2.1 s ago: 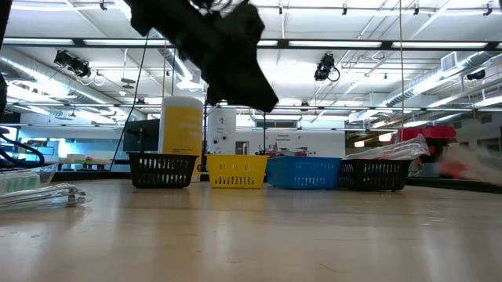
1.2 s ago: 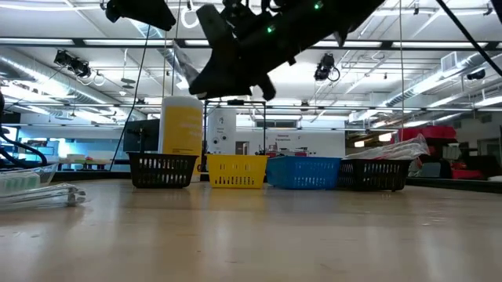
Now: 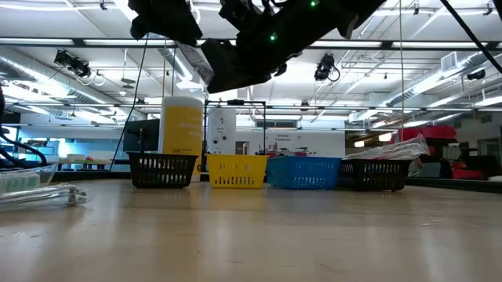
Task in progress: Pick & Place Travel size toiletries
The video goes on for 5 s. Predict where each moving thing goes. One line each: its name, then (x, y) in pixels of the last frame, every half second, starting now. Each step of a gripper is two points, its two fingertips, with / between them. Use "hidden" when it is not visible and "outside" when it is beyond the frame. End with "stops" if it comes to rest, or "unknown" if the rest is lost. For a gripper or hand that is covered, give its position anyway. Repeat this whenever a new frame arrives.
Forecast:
small clear toiletry packet: (196, 63) (198, 59) (196, 58) (187, 81) (166, 102) (160, 135) (175, 159) hidden hidden hidden hidden
robot's left gripper: (196, 45)/(201, 38) (185, 47)/(190, 40) (193, 49)/(194, 47) (180, 68)/(181, 68) (162, 88)/(163, 87) (159, 122)/(161, 123) (158, 125)/(161, 130) (143, 105)/(142, 103) (27, 136)/(29, 133) outside outside
robot's right gripper: (209, 89)/(214, 88) (210, 83)/(216, 83) (204, 80)/(210, 80) (211, 100)/(222, 98) (239, 58)/(244, 67) (267, 42)/(266, 61) (315, 60)/(310, 87) (316, 62)/(313, 90) (308, 56)/(306, 85) (287, 64)/(288, 93) (285, 64)/(286, 94)

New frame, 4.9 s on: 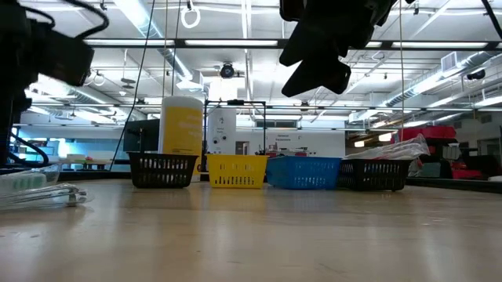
clear packet of cotton swabs: (41, 197) (41, 197) (44, 195) (128, 166) (198, 141) (218, 128) (232, 139) (260, 167) (281, 107) (288, 136) hidden
robot's left gripper: outside (29, 161)/(22, 143) (33, 213)/(19, 214) (124, 176)/(121, 176) (209, 137)/(208, 134) (220, 131)/(220, 128) (222, 131)/(221, 129) (224, 131)/(224, 125) (225, 130)/(228, 125) (225, 130)/(228, 125) (217, 136)/(219, 131)
robot's right gripper: (285, 64)/(286, 94) (280, 58)/(282, 89) (260, 55)/(267, 82) (225, 74)/(222, 88) (233, 117)/(227, 115) (241, 129)/(236, 126) (238, 125)/(235, 125) (269, 155)/(266, 154) (284, 107)/(287, 104) (295, 154)/(300, 153) (285, 155)/(292, 155)

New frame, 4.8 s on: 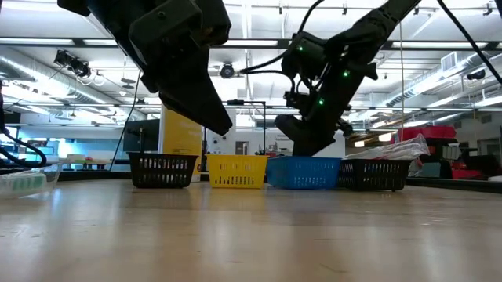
wrapped green and white toothbrush: (24, 182) (24, 182) (24, 182) (23, 182) (35, 177) (105, 140) (176, 103) (215, 71) (224, 55) (245, 63) (297, 79)
robot's left gripper: (225, 131)/(228, 126) (145, 141)/(147, 135) (22, 138)/(27, 135) outside (3, 200)/(6, 201) (112, 159)/(113, 159) (214, 97)/(215, 97) (234, 51)/(236, 49) (242, 35)/(243, 34) (240, 40)/(242, 37) (230, 60)/(234, 55)
robot's right gripper: (294, 161)/(300, 160) (253, 137)/(260, 140) (239, 120)/(245, 125) (237, 116)/(243, 122) (236, 116)/(242, 121) (234, 112)/(237, 119) (235, 90)/(234, 106) (213, 53)/(218, 72) (211, 47)/(216, 64) (215, 60)/(216, 64) (238, 78)/(240, 81)

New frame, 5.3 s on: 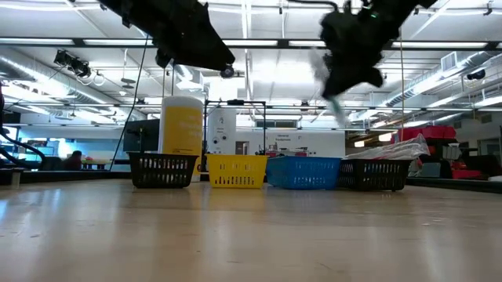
wrapped green and white toothbrush: (329, 89) (373, 116) (375, 146) (376, 157) (374, 154) (372, 151) (377, 152) (384, 154) (388, 155) stops
black plastic basket: (373, 175) (373, 175) (373, 175) (373, 175) (374, 171) (375, 168) (380, 170) (385, 173) stops
wrapped red and white toothbrushes: (390, 152) (390, 152) (391, 153) (393, 154) (388, 148) (384, 143) (393, 145) (405, 149) (413, 152) stops
robot's left gripper: (226, 66)/(233, 59) (226, 67)/(233, 60) (226, 67)/(233, 60) (226, 67)/(233, 61) (226, 67)/(233, 61) (226, 67)/(233, 61) (226, 67)/(233, 61) (216, 61)/(220, 57) (147, 28)/(147, 27) (122, 31)/(121, 31) (120, 40)/(119, 39)
robot's right gripper: (318, 96)/(320, 98) (371, 122)/(373, 123) (372, 130)/(375, 132) (336, 118)/(339, 121) (337, 156)/(341, 156) (341, 165)/(345, 165) (341, 146)/(345, 146) (330, 81)/(331, 84) (374, 11)/(374, 11) (387, 31)/(387, 31) (399, 65)/(399, 65)

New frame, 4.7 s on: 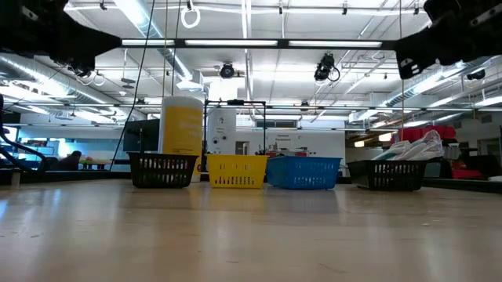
robot's left gripper: (120, 41)/(120, 41) (119, 47)/(119, 46) (118, 54)/(117, 53) stops
robot's right gripper: (394, 44)/(394, 44) (395, 77)/(395, 77) (385, 86)/(385, 86) stops

